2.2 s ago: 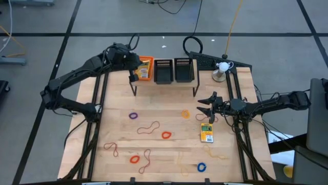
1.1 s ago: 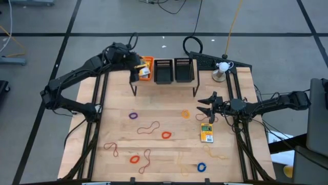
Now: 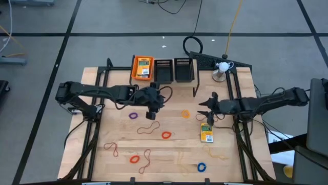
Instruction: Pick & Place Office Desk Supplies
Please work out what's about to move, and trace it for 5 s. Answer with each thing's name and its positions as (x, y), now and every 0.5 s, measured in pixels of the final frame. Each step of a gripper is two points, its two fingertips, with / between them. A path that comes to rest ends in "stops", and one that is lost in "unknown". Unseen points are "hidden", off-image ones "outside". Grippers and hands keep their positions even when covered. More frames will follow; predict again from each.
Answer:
yellow crayon box: (207, 133) (207, 133) (207, 133) (206, 133) (206, 133) (201, 132) (189, 122) (180, 111) (179, 108) stops
robot's left gripper: (165, 98)/(164, 105) (163, 97)/(162, 103) (163, 97)/(162, 104) (162, 97)/(161, 104) (162, 97)/(161, 104) (162, 96)/(161, 103) (162, 95)/(162, 101) (160, 87)/(161, 95) (171, 95)/(171, 102) (175, 101)/(175, 108) (175, 102)/(175, 110)
robot's right gripper: (198, 111)/(200, 104) (202, 123)/(203, 117) (203, 127)/(204, 121) (207, 126)/(209, 120) (205, 129)/(206, 124) (203, 124)/(203, 124) (193, 120)/(193, 120) (186, 105)/(186, 105) (187, 100)/(187, 100) stops

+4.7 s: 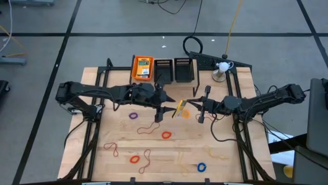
yellow crayon box: (179, 108) (178, 107) (177, 105) (176, 103) (174, 102) (163, 89) (143, 67) (142, 61) (144, 58) (142, 53) (138, 55)
robot's left gripper: (175, 101)/(175, 108) (176, 102)/(176, 110) (176, 101)/(176, 108) (175, 98)/(176, 105) (175, 102)/(175, 103) (163, 88)/(163, 88) (143, 67)/(143, 67) (142, 63)/(142, 63) (144, 63)/(144, 63) (142, 59)/(142, 59) (135, 62)/(135, 62)
robot's right gripper: (187, 100)/(187, 100) (187, 100)/(187, 100) (186, 100)/(186, 100) (186, 100)/(186, 100) (185, 104)/(185, 104) (184, 108)/(185, 101) stops

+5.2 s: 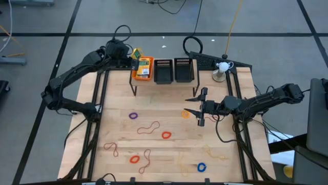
yellow crayon box: (136, 55) (137, 63) (140, 67) (143, 69) stops
robot's left gripper: (134, 62)/(135, 62) (135, 64)/(138, 65) (141, 63)/(145, 66) (148, 63)/(150, 67) (145, 108)/(145, 113) (146, 121)/(147, 126) (146, 125)/(147, 130) (145, 125)/(145, 130) (144, 124)/(145, 129) (143, 124)/(143, 129) (143, 128)/(143, 128)

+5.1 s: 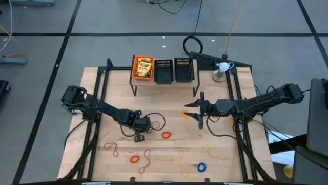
red rubber band: (149, 128) (151, 124) (155, 103) (159, 81) (162, 67) (163, 65) (164, 64) (164, 65) (164, 71) (164, 76) (164, 78)
robot's left gripper: (143, 128)/(143, 128) (155, 122)/(155, 122) (162, 95)/(162, 95) (159, 61)/(159, 61) (162, 56)/(162, 56) (163, 56)/(163, 56) (162, 56)/(162, 56) (162, 56)/(162, 56) (162, 56)/(162, 57) (157, 60)/(158, 63) (146, 108)/(146, 111)

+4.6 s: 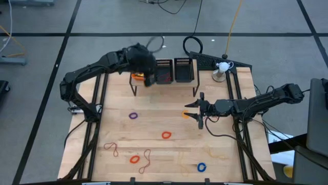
robot's left gripper: (156, 69)/(157, 72) (142, 115)/(142, 118) (122, 138)/(122, 140) (115, 146)/(115, 148) (113, 143)/(112, 146) (113, 142)/(113, 145) (110, 142)/(110, 144) (114, 142)/(114, 145) (112, 143)/(112, 144) (122, 141)/(122, 141) (145, 129)/(145, 129)

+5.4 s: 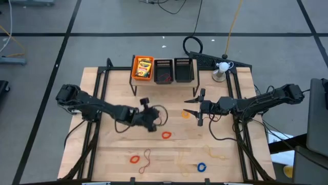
red rubber band: (158, 119) (158, 102) (158, 85) (159, 75) (161, 74) (164, 74) (165, 78) stops
robot's left gripper: (159, 111)/(159, 111) (168, 91)/(168, 91) (159, 77)/(159, 77) (158, 68)/(158, 68) (160, 67)/(160, 67) (163, 68)/(163, 68) (163, 68)/(165, 71) (166, 112)/(165, 117) (151, 146)/(149, 151) (147, 154)/(146, 159) (147, 155)/(146, 160)
robot's right gripper: (184, 109)/(184, 102) (184, 109)/(184, 102) (184, 109)/(184, 102) (184, 109)/(184, 102) (184, 109)/(184, 102) (184, 108)/(184, 101) (184, 108)/(184, 101) (184, 110)/(184, 103) (185, 119)/(185, 112) (184, 119)/(184, 112) (182, 109)/(183, 102)

